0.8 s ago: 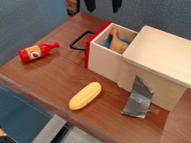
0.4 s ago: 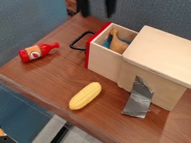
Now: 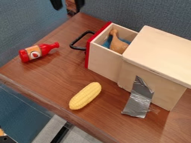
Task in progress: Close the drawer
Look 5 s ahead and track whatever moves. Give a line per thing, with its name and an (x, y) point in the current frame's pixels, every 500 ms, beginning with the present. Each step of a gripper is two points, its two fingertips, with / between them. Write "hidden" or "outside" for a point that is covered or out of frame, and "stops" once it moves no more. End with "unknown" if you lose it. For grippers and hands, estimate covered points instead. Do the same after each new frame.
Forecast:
red-fronted wooden drawer: (117, 54) (117, 54) (117, 54) (117, 54) (117, 54) (117, 54) (122, 56) (134, 61) (148, 68) (153, 70) (153, 70)
toy chicken drumstick: (118, 44) (118, 44) (118, 44) (118, 44) (118, 44) (118, 44) (123, 46) (134, 51) hidden hidden hidden
blue cloth: (118, 47) (118, 47) (118, 47) (118, 47) (118, 47) (118, 47) (122, 49) (133, 54) hidden hidden hidden
black robot gripper: (59, 10)/(80, 9) (54, 18)/(72, 20) (49, 27)/(65, 31) (48, 32)/(62, 37) (52, 33)/(65, 38) (59, 34)/(73, 40) (64, 38)/(78, 44) (73, 47)/(87, 53) (83, 52)/(97, 60) (87, 51)/(101, 58) (70, 37)/(85, 41)

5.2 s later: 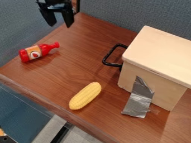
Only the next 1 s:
black robot gripper: (53, 26)/(69, 27) (45, 33)/(62, 36) (37, 41)/(56, 45)

